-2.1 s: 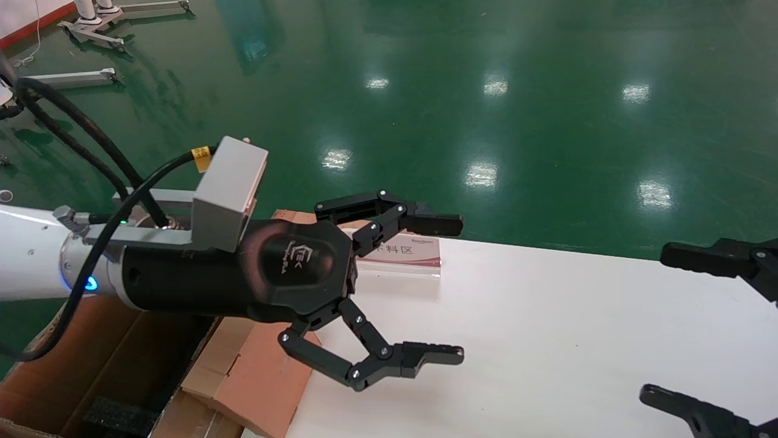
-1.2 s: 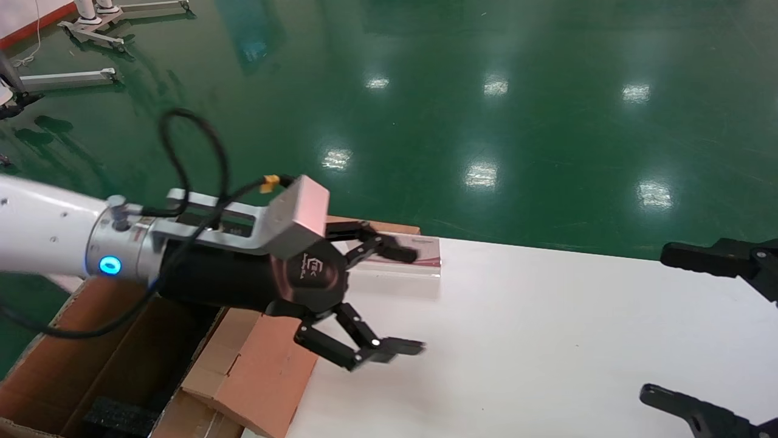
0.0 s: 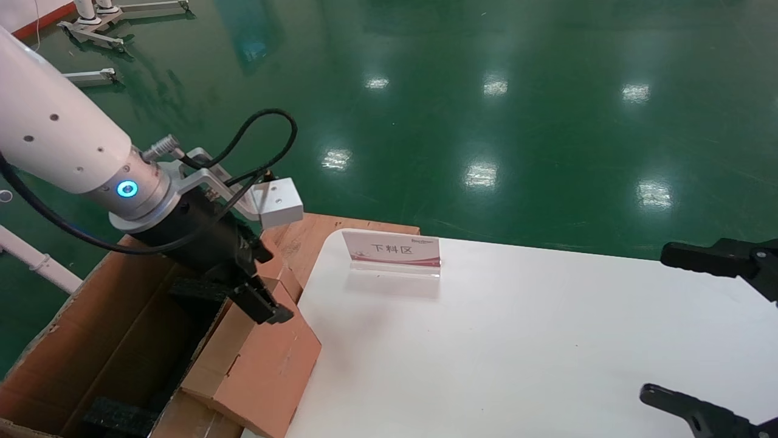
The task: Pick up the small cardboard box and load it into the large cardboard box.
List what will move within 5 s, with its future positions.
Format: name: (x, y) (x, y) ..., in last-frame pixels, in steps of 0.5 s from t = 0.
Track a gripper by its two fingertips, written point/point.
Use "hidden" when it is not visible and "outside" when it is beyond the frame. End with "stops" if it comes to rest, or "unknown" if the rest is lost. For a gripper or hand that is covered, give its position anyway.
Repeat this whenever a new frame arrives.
small cardboard box: (252, 358) (252, 358) (252, 358) (252, 358) (253, 358) (255, 355) (256, 345) (244, 231) (230, 109) (110, 6) (57, 102)
robot's left gripper: (305, 310)/(294, 259) (277, 321)/(262, 274) (279, 334)/(262, 288) (279, 350)/(263, 303) (280, 350)/(264, 304) (280, 346)/(267, 308) (279, 338)/(272, 318) (278, 303)/(275, 297) (252, 135)/(248, 130) outside (42, 78)/(37, 73)
robot's right gripper: outside outside outside outside outside outside (760, 434)/(768, 360) outside/(771, 356) outside outside outside

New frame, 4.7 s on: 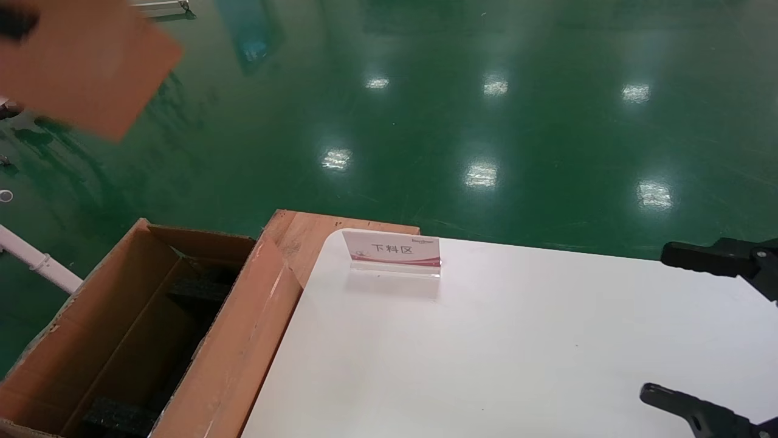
small cardboard box: (66, 38) (50, 158) (65, 243) (79, 292) (86, 300) (92, 308) (98, 315) (105, 322) (107, 326) (109, 327) (123, 337)
robot's left gripper: (56, 6)/(50, 0) (38, 129)/(34, 125) (58, 218)/(54, 215) (88, 271)/(85, 269) (104, 297)/(101, 295) (106, 295)/(103, 293) (102, 288)/(99, 286) (110, 301)/(107, 299) (113, 304)/(109, 302) (115, 306)/(105, 300) (123, 306)/(99, 292)

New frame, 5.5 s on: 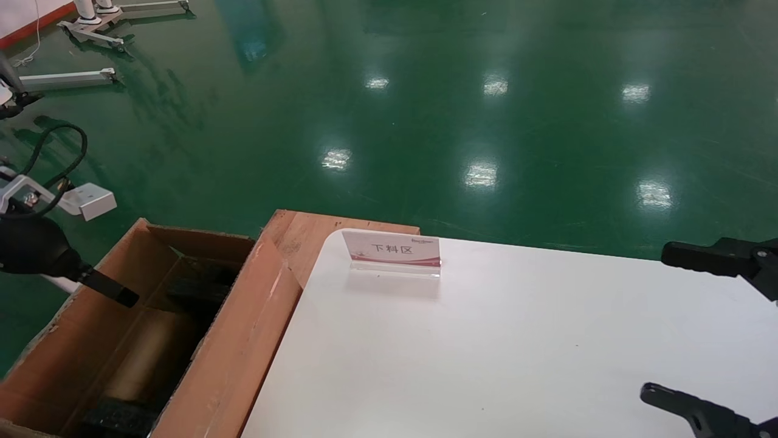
small cardboard box: (154, 361) (170, 364) stops
robot's left gripper: (149, 281)/(121, 258) (270, 229)/(262, 185) (364, 275)/(368, 213) (448, 344)/(457, 264) (495, 384)/(506, 280) (482, 374)/(489, 256) (450, 352)/(451, 234) stops

